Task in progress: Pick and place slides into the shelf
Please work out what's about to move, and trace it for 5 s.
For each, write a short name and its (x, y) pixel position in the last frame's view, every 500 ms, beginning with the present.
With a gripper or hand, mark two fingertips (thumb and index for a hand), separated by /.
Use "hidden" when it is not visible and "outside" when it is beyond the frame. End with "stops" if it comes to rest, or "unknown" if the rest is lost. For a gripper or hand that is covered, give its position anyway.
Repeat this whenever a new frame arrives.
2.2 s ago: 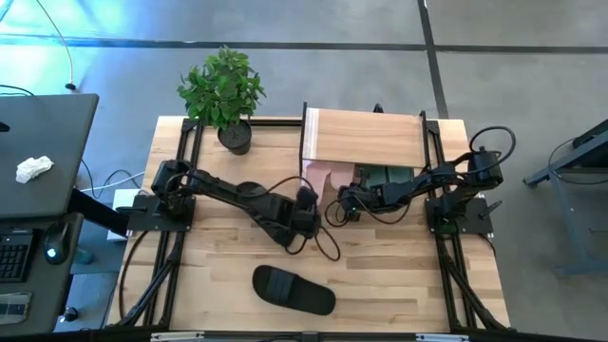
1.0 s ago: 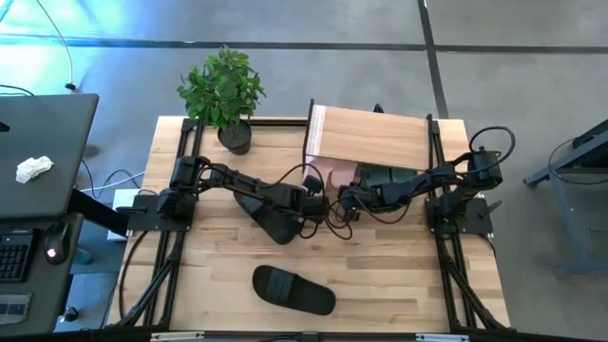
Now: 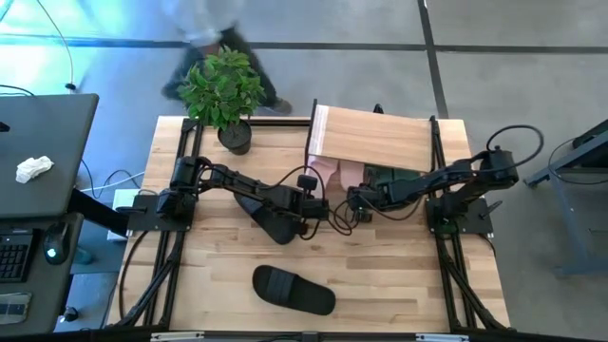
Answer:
human hand: (218, 48)/(213, 56) (360, 64)/(355, 73) (463, 111)/(459, 123) (506, 205)/(507, 220) (549, 299)/(555, 317) outside outside outside outside outside outside
robot's left gripper: (310, 192)/(310, 192) (318, 193)/(318, 193) (322, 191)/(322, 191) (320, 207)/(320, 207) (313, 217)/(313, 217) (311, 219)/(311, 219) (308, 218)/(308, 218) (300, 226)/(300, 226) (290, 220)/(290, 220) stops
robot's right gripper: (356, 194)/(356, 194) (355, 198)/(355, 198) (354, 201)/(354, 201) (350, 193)/(350, 193) (353, 188)/(353, 188) (354, 189)/(354, 189) (351, 195)/(353, 187) (342, 196)/(344, 187) (328, 193)/(329, 184) (326, 189)/(325, 180) (326, 186)/(326, 185)

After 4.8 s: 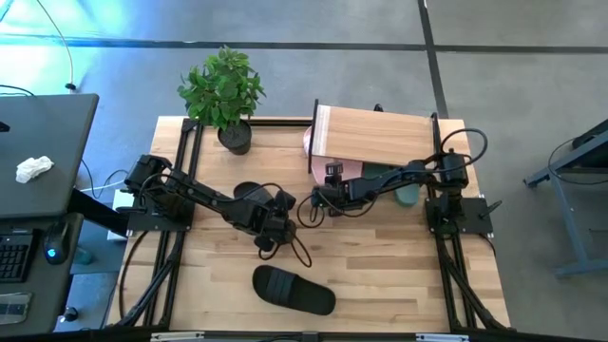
robot's right gripper: (327, 187)/(327, 181) (327, 185)/(327, 185) (326, 186)/(326, 186) (328, 187)/(328, 187) (328, 187)/(329, 186) (325, 193)/(328, 184) (326, 194)/(329, 183) (337, 205)/(338, 195) (380, 221)/(380, 221) (401, 224)/(401, 224) (404, 211)/(404, 211)

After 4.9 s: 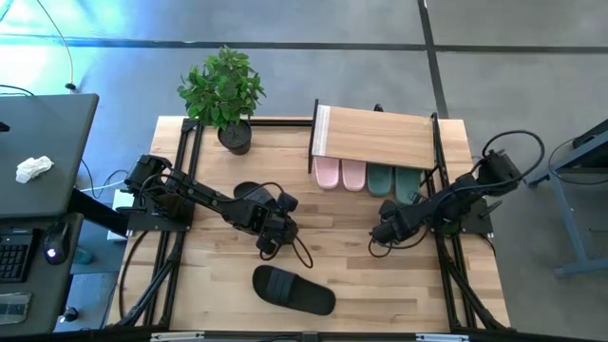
robot's right gripper: (403, 213)/(403, 213) (402, 201)/(402, 201) (403, 197)/(403, 197) (403, 198)/(403, 198) (380, 204)/(380, 204) (375, 194)/(375, 194) (374, 194)/(374, 194) (353, 201)/(353, 201) (354, 188)/(354, 188) (351, 195)/(351, 195) (388, 208)/(388, 208)

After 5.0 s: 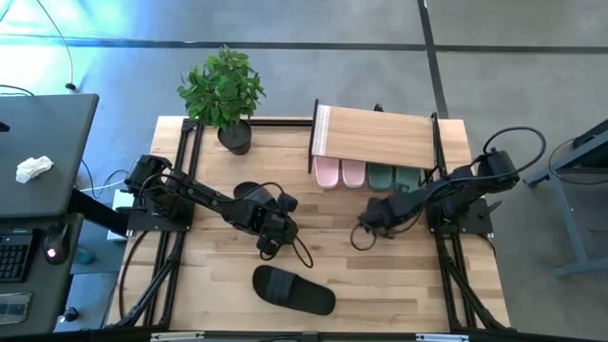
black slide: (264, 212) (264, 212) (264, 212) (264, 212) (264, 212) (264, 212) (264, 212) (264, 212) (264, 211) (265, 207) (270, 199)
robot's left gripper: (290, 223)/(290, 223) (290, 223)/(290, 223) (291, 223)/(291, 223) (291, 224)/(291, 224) (294, 225)/(294, 225) (281, 222)/(281, 222) stops
robot's right gripper: (388, 208)/(388, 208) (397, 203)/(397, 203) (401, 199)/(401, 199) (375, 211)/(375, 211) (326, 240)/(326, 240) (315, 243)/(313, 237) (300, 245)/(296, 237) (294, 240)/(289, 233) (292, 238)/(287, 231) (289, 234)/(289, 233) (292, 230)/(291, 230)

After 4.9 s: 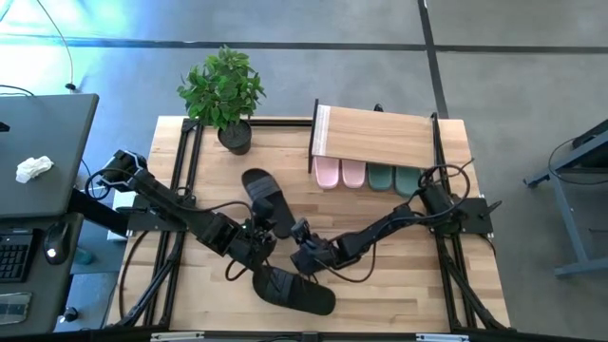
black slide: (269, 202) (279, 182) (310, 140) (337, 117) (358, 125) (379, 133) (391, 136) stops
robot's right gripper: (290, 232)/(290, 232) (296, 220)/(296, 220) (310, 191)/(310, 191) (347, 151)/(347, 151) (385, 157)/(385, 157) (389, 171)/(389, 171) (388, 173)/(388, 173) (386, 171)/(386, 171) (385, 172)/(385, 168) stops

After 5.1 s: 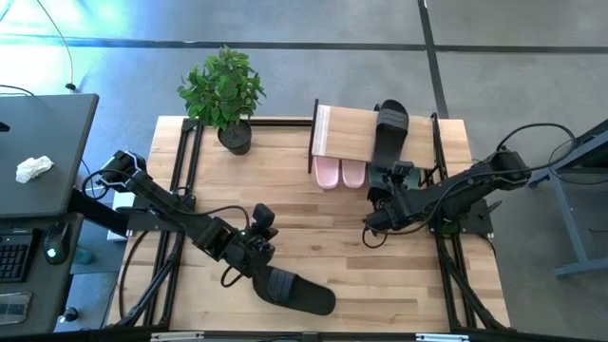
black slide: (294, 291) (294, 291) (294, 291) (294, 291) (294, 291) (294, 291) (294, 291) (294, 291) (292, 290) (292, 278) (291, 261)
robot's right gripper: (383, 175)/(387, 165) (383, 177)/(387, 167) (382, 176)/(389, 164) (378, 175)/(386, 162) (363, 227)/(368, 209) (349, 334)/(338, 311) (337, 312)/(328, 301) (334, 304)/(324, 299) (329, 303)/(323, 299) (324, 297)/(323, 296) (323, 285)/(323, 284)

